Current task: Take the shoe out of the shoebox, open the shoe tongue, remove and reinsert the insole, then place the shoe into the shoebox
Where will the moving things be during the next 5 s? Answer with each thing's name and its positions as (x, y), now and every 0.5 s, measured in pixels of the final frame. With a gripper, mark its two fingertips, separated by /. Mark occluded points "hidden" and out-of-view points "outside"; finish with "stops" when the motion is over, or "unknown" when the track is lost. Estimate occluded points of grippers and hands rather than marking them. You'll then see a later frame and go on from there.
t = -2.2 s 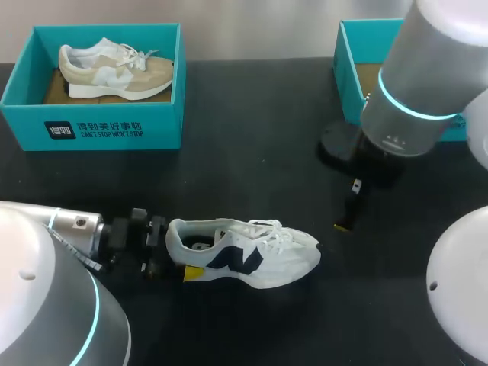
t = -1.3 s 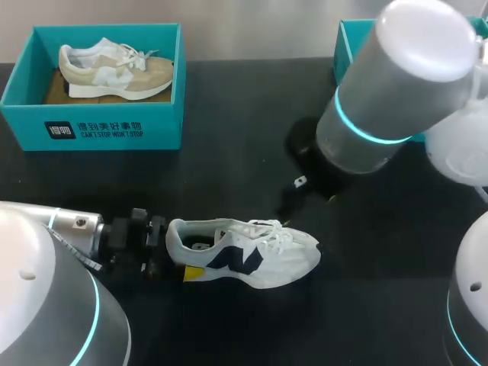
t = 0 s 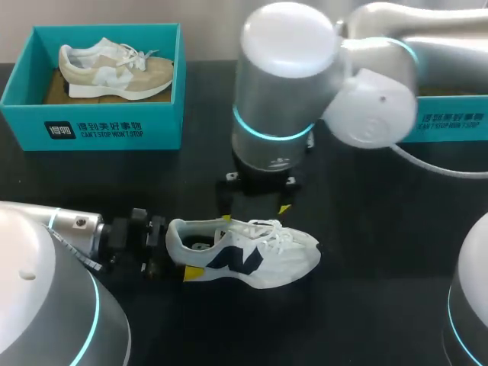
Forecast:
robot's right gripper: (231, 222)/(276, 214) (215, 225)/(261, 220) (213, 234)/(257, 227) (205, 239)/(248, 231) (209, 242)/(250, 230) (210, 247)/(249, 232) (215, 250)/(252, 231) (217, 252)/(251, 231) (227, 252)/(260, 231) (235, 245)/(270, 225) (227, 239)/(264, 223)

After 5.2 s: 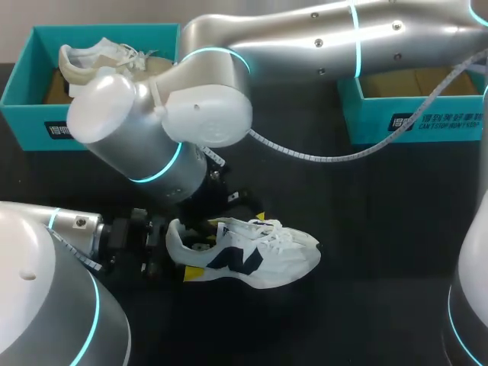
robot's right gripper: (222, 240)/(259, 223) (225, 245)/(262, 228) (229, 243)/(268, 228) (234, 240)/(275, 228) (245, 236)/(267, 232) (241, 239)/(261, 235) (238, 238)/(259, 234) (247, 234)/(248, 234) (267, 235)/(268, 235) (277, 235)/(279, 235) (295, 235)/(297, 235)

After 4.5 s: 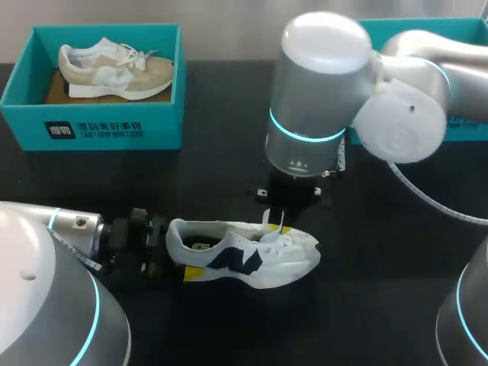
robot's right gripper: (277, 235)/(279, 235) (295, 235)/(297, 235) (312, 239)/(313, 239) (316, 253)/(317, 253) (321, 254)/(330, 256) (322, 242)/(336, 243) (319, 221)/(334, 219) (312, 213)/(318, 209) (288, 205)/(288, 205) (258, 195)/(258, 195) (225, 194)/(225, 194)

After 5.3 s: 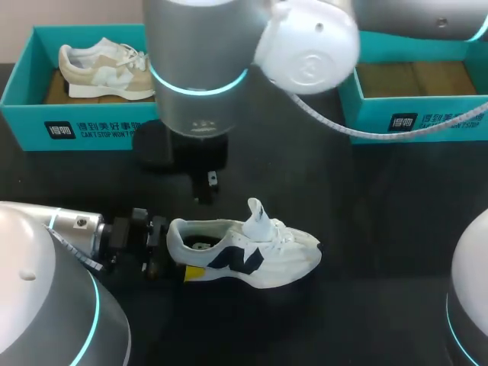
robot's right gripper: (203, 201)/(203, 201) (192, 213)/(192, 213) (185, 228)/(185, 228) (186, 240)/(186, 240) (200, 241)/(200, 241) (201, 242)/(201, 242) (208, 246)/(208, 246) (222, 249)/(222, 249) (236, 248)/(236, 247) (239, 259)/(241, 242) (235, 268)/(236, 250)

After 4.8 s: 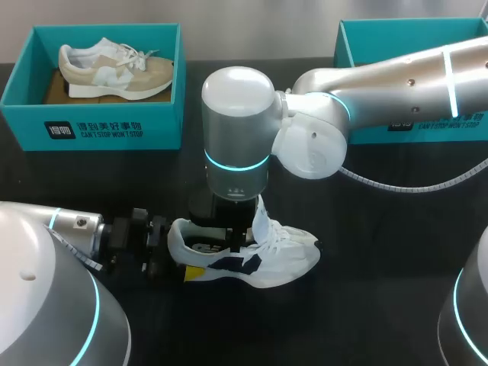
black insole with blue edge: (244, 252) (244, 254) (244, 254) (244, 254) (244, 255) (244, 255) (243, 253) (243, 250) (242, 246) (232, 243) (219, 239)
robot's right gripper: (236, 266)/(237, 246) (236, 267)/(238, 253) (235, 268)/(238, 252) (235, 267)/(237, 252) (233, 273)/(236, 256) (232, 276)/(234, 265) (231, 272)/(232, 269) (235, 259)/(235, 257) (233, 250)/(232, 248) (215, 244)/(214, 242) (208, 245)/(201, 229)

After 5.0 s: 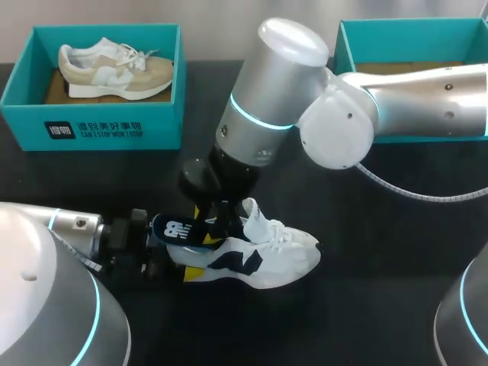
black insole with blue edge: (219, 239) (220, 239) (221, 239) (221, 239) (221, 239) (221, 239) (219, 237) (215, 234) (211, 232) stops
robot's right gripper: (208, 245)/(201, 229) (215, 238)/(203, 206) (213, 236)/(201, 203) (207, 230)/(192, 208) (207, 234)/(192, 221) (205, 241)/(196, 235) (201, 245)/(198, 243) (196, 238)/(196, 238) (202, 240)/(196, 236) stops

